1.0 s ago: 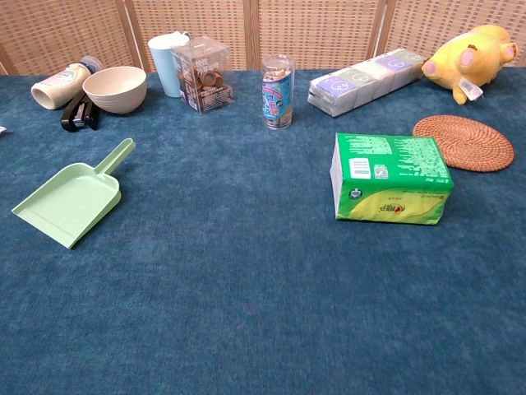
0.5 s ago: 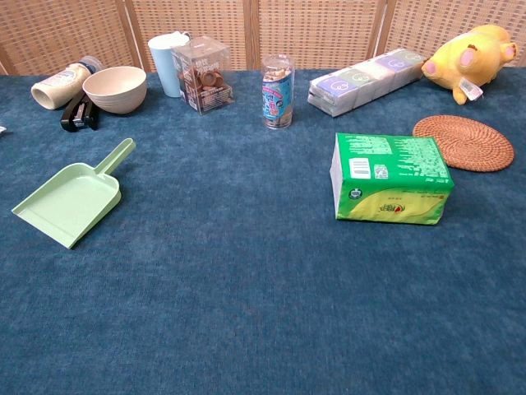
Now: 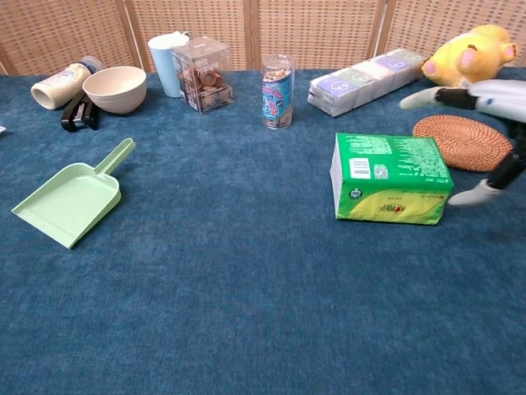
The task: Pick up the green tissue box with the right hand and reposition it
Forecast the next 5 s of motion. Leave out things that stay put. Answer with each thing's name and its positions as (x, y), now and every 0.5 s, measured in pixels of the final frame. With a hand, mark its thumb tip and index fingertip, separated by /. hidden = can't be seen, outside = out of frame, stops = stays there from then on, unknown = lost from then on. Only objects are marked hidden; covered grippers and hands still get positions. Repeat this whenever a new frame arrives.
green tissue box: (390, 178) (390, 179) (388, 195) (399, 242) (395, 208) (386, 188) (386, 188) (387, 190) (392, 195) (393, 215) (389, 208)
five-fingered robot hand: (449, 202)/(400, 105) (422, 206)/(384, 142) (413, 207)/(394, 160) (428, 238)/(398, 200) (432, 185)/(379, 111) (427, 152)/(390, 70) (435, 178)/(385, 86) (424, 202)/(379, 116) (413, 206)/(386, 154) (414, 212)/(386, 176) (417, 179)/(385, 119)

